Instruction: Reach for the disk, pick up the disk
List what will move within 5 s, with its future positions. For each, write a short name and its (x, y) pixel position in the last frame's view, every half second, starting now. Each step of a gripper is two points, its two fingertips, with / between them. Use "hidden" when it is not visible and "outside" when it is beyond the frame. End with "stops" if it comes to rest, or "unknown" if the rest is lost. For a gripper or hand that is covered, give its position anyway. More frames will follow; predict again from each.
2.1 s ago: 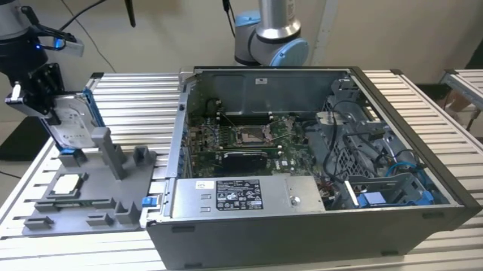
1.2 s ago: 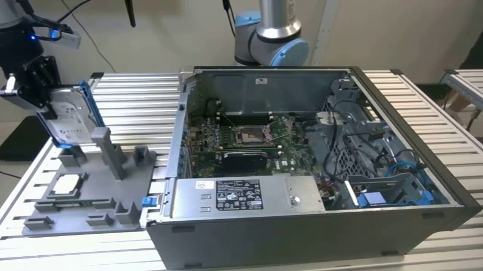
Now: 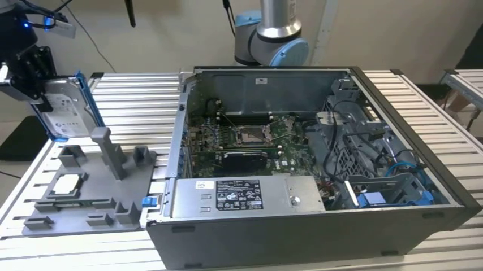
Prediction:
hard disk in blue caddy: (68, 108) (66, 103) (64, 99) (62, 96) (60, 91) (57, 87) (55, 82) (52, 77) (50, 72) (47, 67) (45, 63)
gripper: (55, 115)/(55, 115) (53, 112)/(53, 112) (51, 108)/(51, 108) (49, 104)/(49, 104) (46, 100)/(46, 100) (44, 95)/(44, 95) (41, 90)/(41, 90) (38, 85)/(38, 85) (35, 81)/(35, 81) (33, 76)/(33, 76) (31, 72)/(31, 72)

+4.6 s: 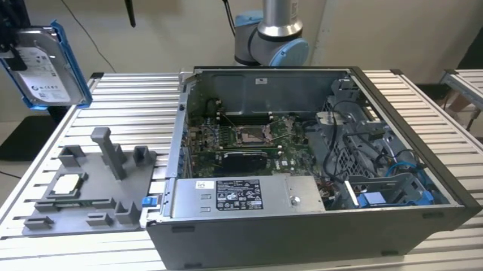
hard disk in blue caddy: (47, 66) (45, 62) (43, 58) (41, 54) (39, 51) (37, 47) (36, 45) (35, 43) stops
gripper: (32, 75)/(32, 75) (30, 72)/(30, 72) (28, 68)/(28, 68) (26, 64)/(26, 64) (24, 60)/(24, 60) (22, 57)/(22, 57) (20, 54)/(20, 54) (19, 51)/(19, 51) stops

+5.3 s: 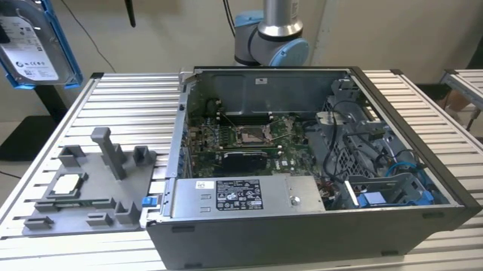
hard disk in blue caddy: (34, 41) (36, 41) (42, 41) (47, 41) (54, 40) (61, 40) (68, 40) (75, 40) (82, 40) (89, 40) (97, 40)
gripper: (18, 50)/(18, 50) (21, 49)/(21, 49) (28, 49)/(28, 49) (34, 49)/(34, 49) (42, 49)/(42, 49) (51, 49)/(51, 49) (59, 49)/(59, 49) (68, 48)/(68, 48) (76, 48)/(76, 48) (84, 48)/(84, 48) (92, 48)/(92, 48)

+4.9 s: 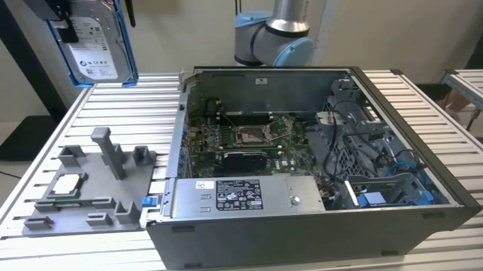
hard disk in blue caddy: (95, 40) (105, 40) (115, 40) (125, 40) (137, 40) (148, 40) (158, 39) (169, 39) (180, 39) (191, 39) (203, 39)
gripper: (91, 48)/(91, 48) (99, 48)/(99, 48) (110, 47)/(110, 47) (123, 47)/(123, 47) (135, 47)/(135, 47) (146, 47)/(146, 47) (157, 47)/(157, 47) (168, 47)/(168, 47) (179, 47)/(179, 47) (191, 47)/(191, 47) (203, 46)/(203, 46)

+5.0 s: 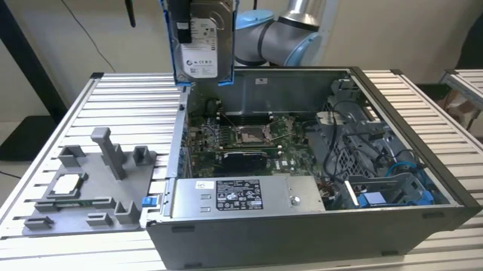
hard disk in blue caddy: (203, 39) (215, 39) (226, 37) (236, 34) (248, 31) (262, 30) (274, 29) (286, 29) (298, 28) (309, 28) (321, 28)
gripper: (203, 46)/(203, 46) (214, 46)/(214, 46) (224, 45)/(224, 45) (233, 40)/(233, 40) (245, 38)/(245, 38) (259, 36)/(259, 36) (271, 35)/(271, 35) (284, 35)/(284, 35) (294, 35)/(294, 35) (305, 34)/(305, 34) (317, 34)/(317, 34)

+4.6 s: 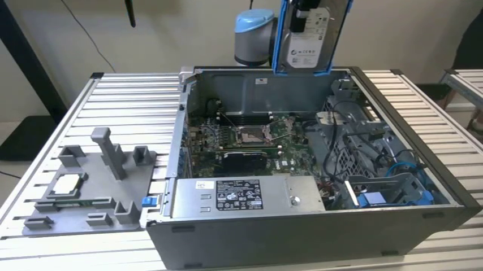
hard disk in blue caddy: (312, 28) (324, 28) (336, 27) (348, 27) (361, 27) (368, 27) (374, 26) (374, 26) (374, 27) (376, 28) (379, 31)
gripper: (307, 34)/(307, 34) (319, 34)/(319, 34) (331, 34)/(331, 34) (343, 34)/(343, 34) (354, 33)/(354, 33) (365, 33)/(365, 33) (366, 33)/(366, 33) (367, 33)/(367, 33) (367, 33)/(367, 33) (368, 34)/(368, 34) (371, 37)/(371, 37)

